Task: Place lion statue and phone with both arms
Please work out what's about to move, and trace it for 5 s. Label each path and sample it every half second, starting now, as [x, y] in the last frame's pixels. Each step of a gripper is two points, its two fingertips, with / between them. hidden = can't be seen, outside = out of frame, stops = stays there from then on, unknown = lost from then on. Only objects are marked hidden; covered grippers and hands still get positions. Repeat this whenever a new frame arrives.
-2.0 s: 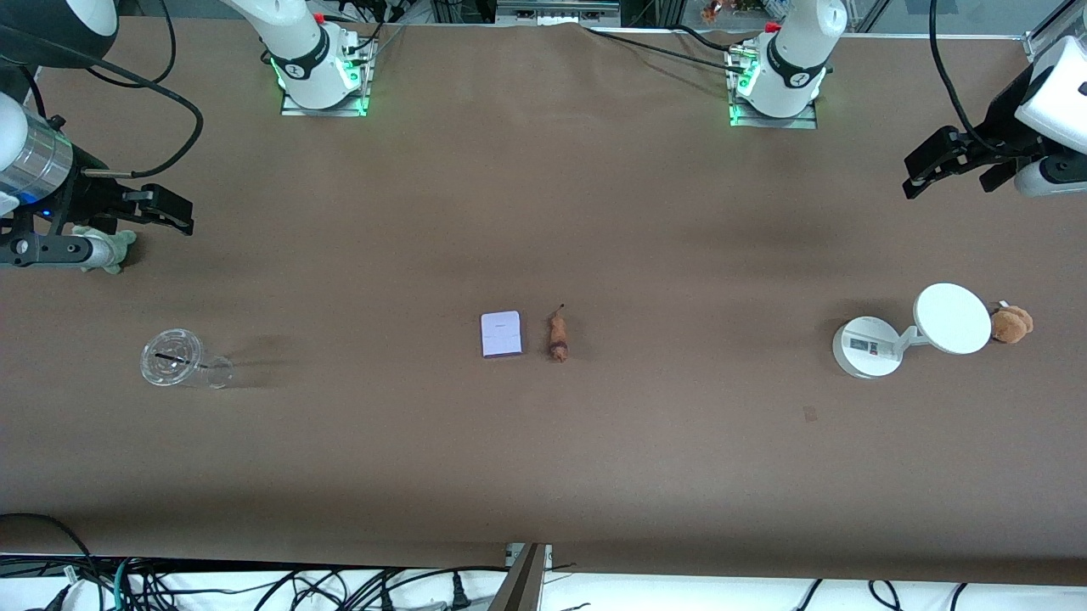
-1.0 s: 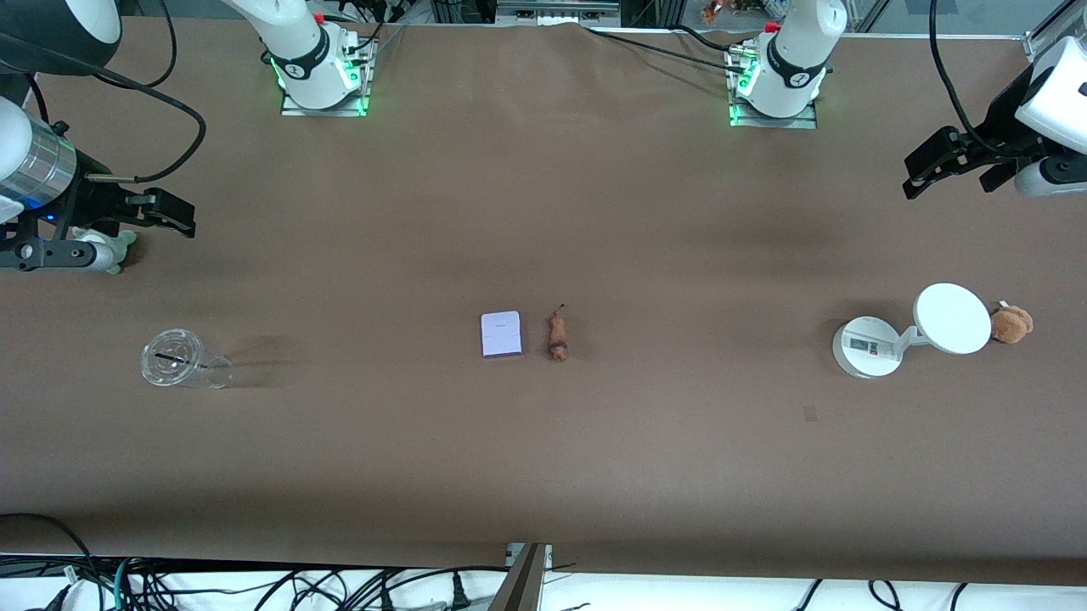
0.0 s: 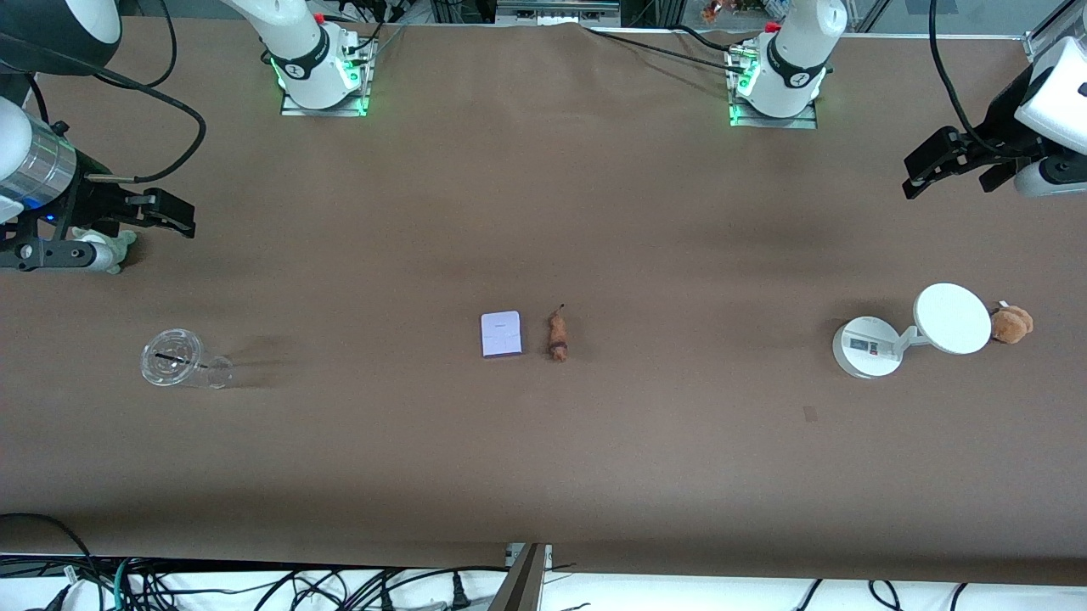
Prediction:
robot's left gripper: [908, 192]/[980, 184] [904, 194]/[975, 187] [877, 238]/[944, 232] [829, 263]/[891, 260] [816, 271]/[875, 266] [752, 282]/[805, 275] [602, 318]/[648, 308] [544, 319]/[590, 314] [533, 331]/[579, 329] [528, 339]/[573, 338] [544, 342]/[562, 344]
robot's right gripper: [121, 231]/[189, 232] [121, 231]/[189, 232] [121, 231]/[189, 232] [121, 232]/[190, 233] [124, 234]/[193, 235] [134, 238]/[202, 238] [149, 252]/[215, 252] [161, 267]/[224, 267] [186, 293]/[247, 292] [263, 333]/[317, 328] [305, 347]/[356, 341]

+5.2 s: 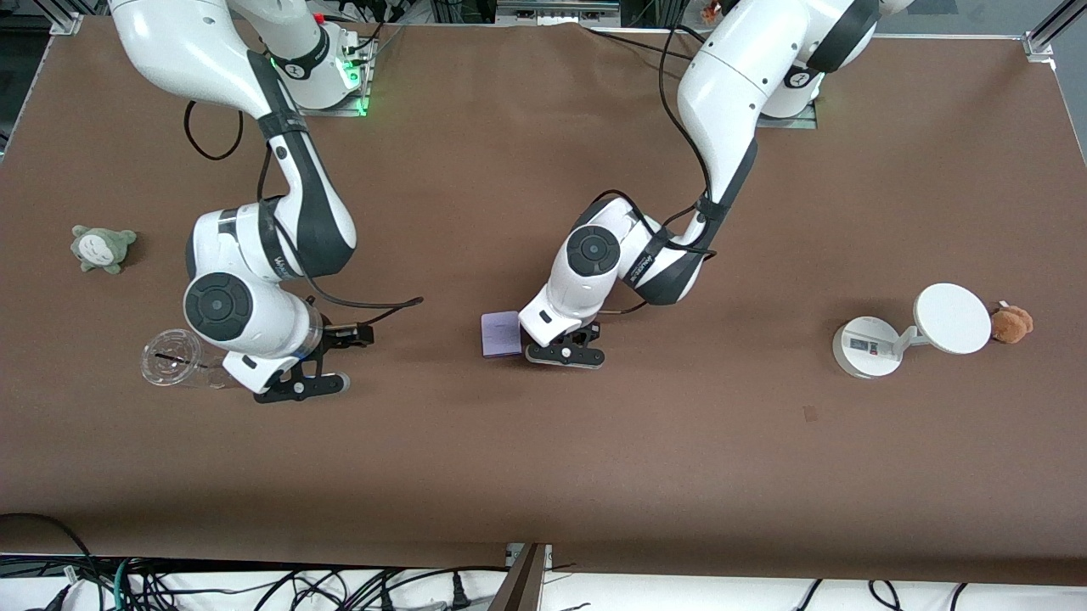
brown lion statue: hidden hidden hidden [776, 350] [804, 349] stops
lavender folded phone: [501, 333] [501, 333] [501, 333] [501, 333] [501, 333] [501, 333] [501, 333] [501, 334] [485, 348] [429, 360] [350, 370]
robot's left gripper: [544, 342]/[562, 344] [568, 360]/[586, 361] [640, 365]/[660, 366] [747, 357]/[767, 359] [809, 349]/[829, 350] [793, 360]/[811, 360] [795, 363]/[812, 363] [800, 366]/[818, 367] [798, 365]/[815, 366] [788, 363]/[821, 366] [802, 354]/[851, 358]
robot's right gripper: [310, 349]/[361, 342] [347, 346]/[397, 340] [397, 342]/[445, 338] [458, 334]/[504, 334] [477, 325]/[521, 327] [476, 325]/[520, 326] [479, 329]/[522, 330] [481, 332]/[524, 332] [477, 341]/[515, 340] [385, 373]/[426, 374] [299, 379]/[339, 382]

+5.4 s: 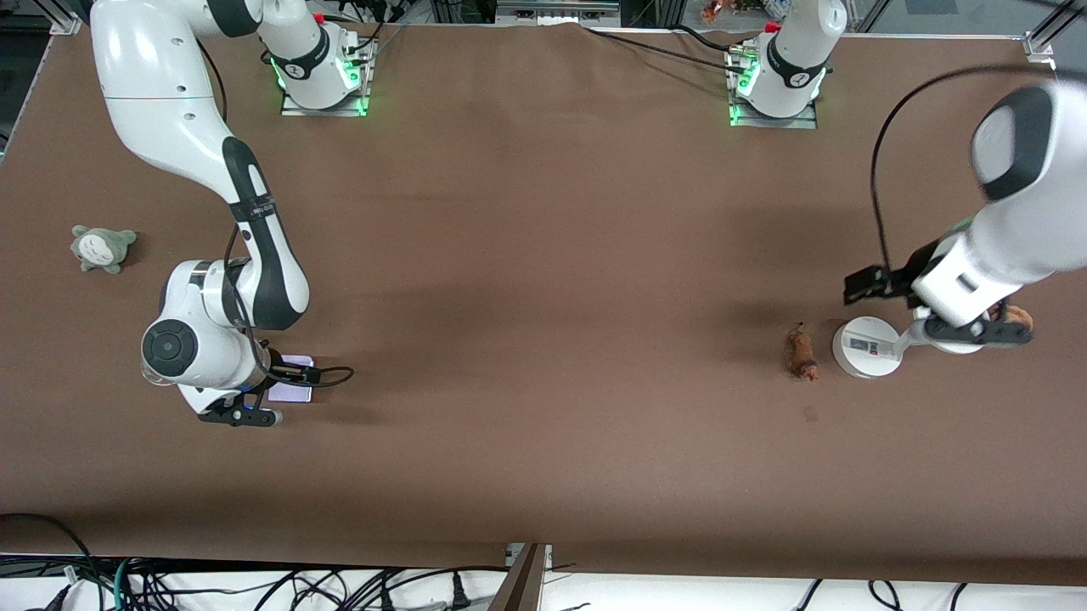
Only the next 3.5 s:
robot's left gripper: [846, 300]/[905, 303] [915, 194]/[985, 196] [944, 192]/[1015, 189] [948, 211]/[1018, 206] [977, 208]/[1048, 199] [976, 217]/[1045, 209] [1008, 217]/[1078, 205] [1008, 219]/[1078, 207]
robot's right gripper: [273, 374]/[312, 378] [268, 368]/[306, 373] [264, 367]/[302, 372] [261, 376]/[310, 379] [207, 341]/[265, 344] [173, 274]/[234, 277] [126, 222]/[196, 223] [123, 203]/[192, 204]

